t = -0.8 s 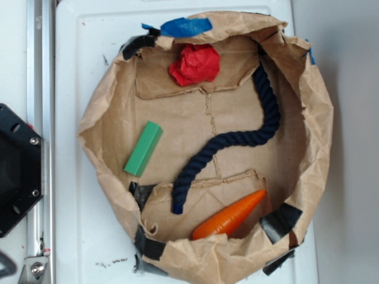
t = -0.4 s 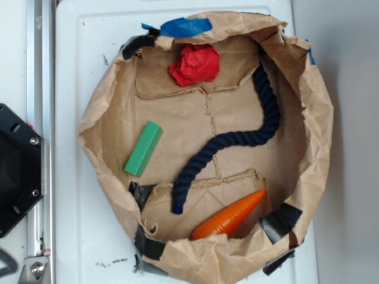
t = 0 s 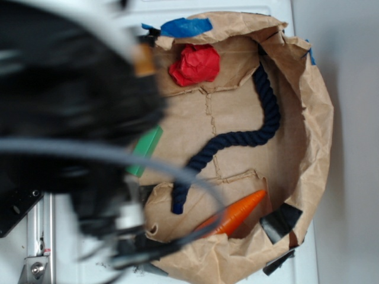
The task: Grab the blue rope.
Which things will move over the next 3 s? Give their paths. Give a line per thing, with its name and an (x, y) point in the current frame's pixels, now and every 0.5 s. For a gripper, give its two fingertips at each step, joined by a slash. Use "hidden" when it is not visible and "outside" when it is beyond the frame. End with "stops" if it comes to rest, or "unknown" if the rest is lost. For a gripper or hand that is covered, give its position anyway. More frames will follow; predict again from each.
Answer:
robot's right gripper: (100, 114)/(114, 210) (217, 112)/(243, 180) (217, 112)/(244, 179) (215, 121)/(239, 183) (203, 149)/(218, 202) (196, 151)/(209, 200) (202, 162)/(210, 189)

